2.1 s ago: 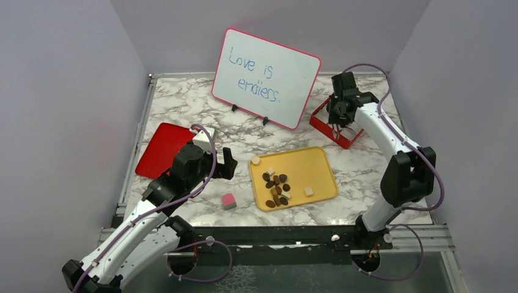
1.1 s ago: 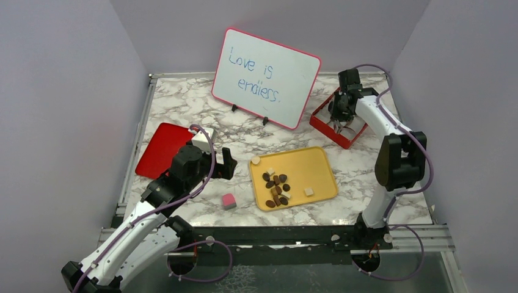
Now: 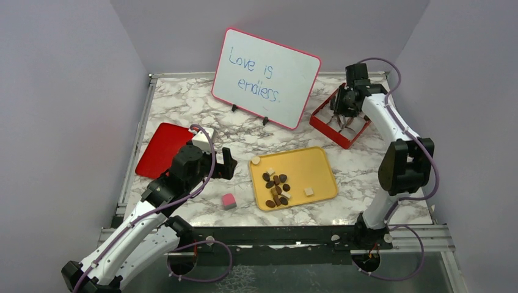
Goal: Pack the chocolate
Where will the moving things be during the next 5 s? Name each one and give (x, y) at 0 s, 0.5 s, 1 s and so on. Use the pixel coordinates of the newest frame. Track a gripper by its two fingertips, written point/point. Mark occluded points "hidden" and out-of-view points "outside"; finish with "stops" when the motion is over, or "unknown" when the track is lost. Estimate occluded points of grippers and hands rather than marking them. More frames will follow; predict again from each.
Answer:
black-tipped metal tongs: (339, 113) (339, 121) (330, 144) (320, 167) (317, 186) (320, 195) (319, 199) (319, 201) (318, 200) (310, 184) (316, 155)
robot's right gripper: (337, 114)/(344, 115) (334, 121)/(341, 122) (317, 143)/(324, 142) (314, 172)/(321, 171) (316, 189)/(324, 187) (318, 196)/(327, 194) (317, 201)/(325, 199) (317, 203)/(325, 201) (319, 203)/(324, 202) (310, 190)/(315, 188) (308, 155)/(312, 154)

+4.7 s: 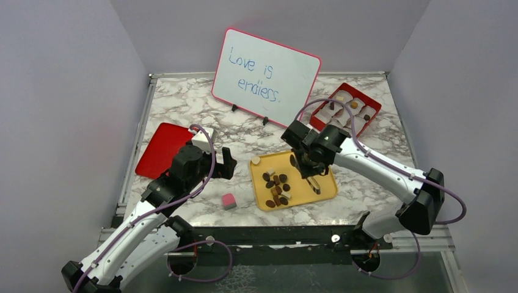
black-tipped metal tongs: (305, 174) (323, 142) (344, 125) (344, 125) (345, 125) (345, 123) (345, 122) (347, 119) (338, 123) (318, 142) (309, 162)
robot's right gripper: (305, 176)/(309, 175) (319, 142)/(323, 142) (342, 125)/(346, 125) (343, 129)/(346, 130) (343, 128)/(347, 129) (342, 128)/(348, 128) (344, 122)/(351, 123) (345, 121)/(352, 122) (338, 125)/(345, 126) (315, 143)/(322, 142) (303, 176)/(309, 173)

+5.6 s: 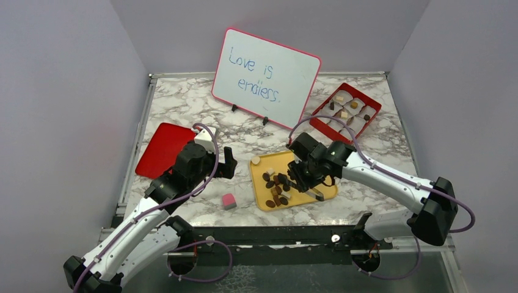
black-tipped metal tongs: (301, 187) (300, 188) (300, 188) (300, 187) (297, 181) (302, 162) (314, 144) (329, 134) (345, 124) (350, 124) (352, 124)
dark round chocolate: (283, 178) (284, 178) (285, 176) (286, 174) (284, 167) hidden hidden hidden hidden hidden hidden
robot's right gripper: (300, 190)/(307, 186) (299, 190)/(306, 186) (299, 190)/(305, 186) (300, 189)/(304, 186) (297, 183)/(301, 181) (295, 168)/(299, 167) (319, 141)/(323, 140) (338, 131)/(342, 132) (345, 124)/(349, 125) (350, 126)/(355, 127) (351, 128)/(357, 129)

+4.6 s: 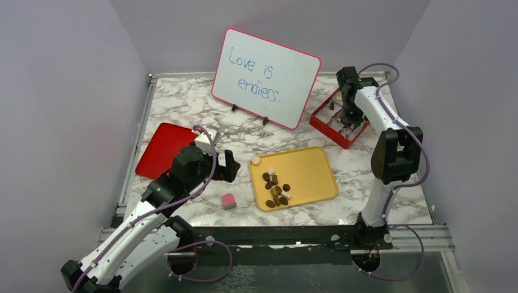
black-tipped metal tongs: (350, 124) (352, 125) (353, 123) (354, 120) (353, 117) (338, 131) (319, 153) (301, 176) (291, 187) (291, 189) (294, 183)
robot's left gripper: (217, 157)/(239, 164) (217, 157)/(239, 164) (217, 158)/(239, 164) (217, 158)/(240, 164) (216, 157)/(239, 163) (210, 155)/(234, 159) (204, 152)/(229, 155) stops
robot's right gripper: (350, 127)/(355, 128) (350, 128)/(357, 129) (351, 124)/(358, 125) (353, 124)/(360, 125) (354, 119)/(361, 120) (336, 131)/(343, 132) (313, 160)/(319, 159) (292, 185)/(299, 182) (289, 190)/(295, 187) (289, 192)/(295, 189) (291, 188)/(295, 186)

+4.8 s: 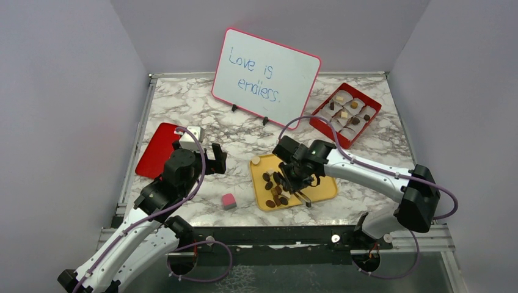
black-tipped metal tongs: (292, 189) (295, 175) (303, 157) (320, 140) (332, 127) (332, 128) (332, 125) (335, 120) (327, 127) (308, 152) (297, 173)
robot's right gripper: (291, 191)/(295, 190) (292, 183)/(296, 182) (303, 158)/(307, 158) (330, 130)/(333, 130) (332, 128)/(335, 129) (331, 130)/(334, 130) (330, 128)/(336, 128) (333, 123)/(340, 124) (328, 126)/(334, 127) (304, 156)/(310, 155) (295, 177)/(301, 174)

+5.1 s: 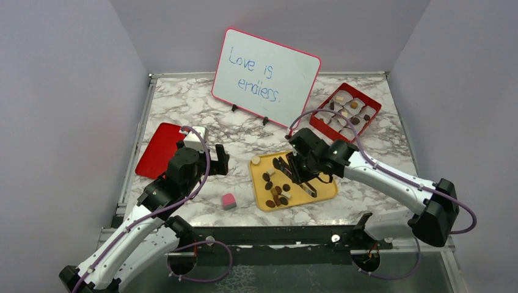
black-tipped metal tongs: (295, 176) (292, 179) (288, 182) (286, 183) (286, 184) (286, 184) (286, 184) (287, 183) (288, 180) (289, 172) (288, 168)
small white chocolate cube: (271, 172) hidden hidden hidden hidden hidden hidden hidden hidden hidden (268, 161)
robot's right gripper: (294, 180)/(300, 177) (289, 185)/(296, 181) (287, 184)/(293, 180) (286, 188)/(292, 183) (285, 187)/(291, 183) (287, 186)/(293, 182) (289, 186)/(294, 182) (290, 185)/(294, 182) (291, 181)/(295, 178) (294, 166)/(299, 164) (283, 171)/(289, 168)

